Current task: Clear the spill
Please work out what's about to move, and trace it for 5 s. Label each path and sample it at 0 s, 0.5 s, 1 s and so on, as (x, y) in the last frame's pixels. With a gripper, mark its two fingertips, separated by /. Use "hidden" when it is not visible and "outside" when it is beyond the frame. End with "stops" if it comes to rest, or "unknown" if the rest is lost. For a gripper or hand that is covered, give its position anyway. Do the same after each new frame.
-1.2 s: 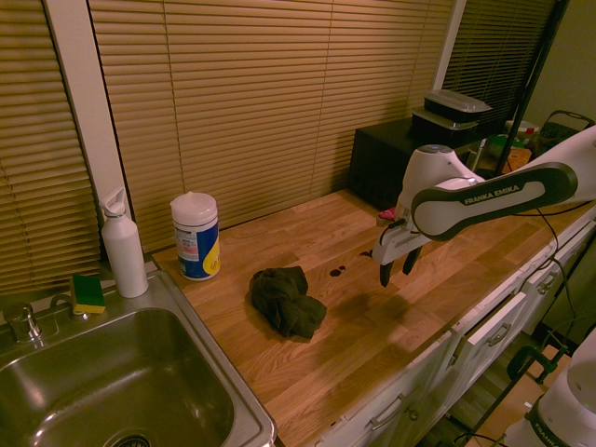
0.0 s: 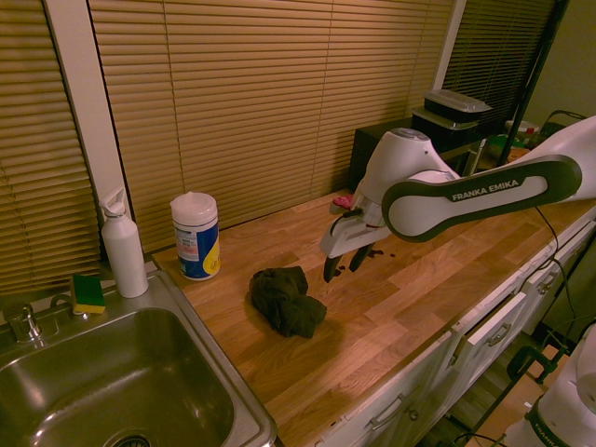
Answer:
dark green cloth: (287, 302) (287, 302) (287, 302) (287, 302) (287, 301) (291, 299) (302, 294) (324, 284) (356, 271) (385, 258) (396, 252)
gripper: (351, 268)/(327, 278) (319, 281)/(294, 291) (304, 287)/(278, 298) (299, 293)/(273, 303) (296, 292)/(275, 301) (295, 292)/(285, 297) (312, 280)/(302, 284) (341, 268)/(332, 271) (370, 260)/(361, 262) (401, 248)/(392, 249) (418, 240)/(410, 240)

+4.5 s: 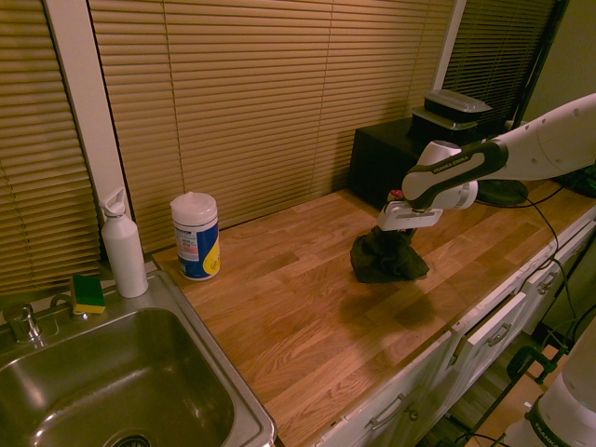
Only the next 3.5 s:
dark green cloth: (387, 257) (396, 251) (378, 257) (343, 275) (322, 288) (306, 297) (291, 306) (285, 310)
gripper: (402, 247)/(394, 249) (418, 240)/(409, 240) (382, 250)/(374, 251) (343, 269)/(335, 272) (315, 287)/(305, 291) (287, 301)/(277, 306) (283, 303)/(272, 309) (282, 304)/(267, 313)

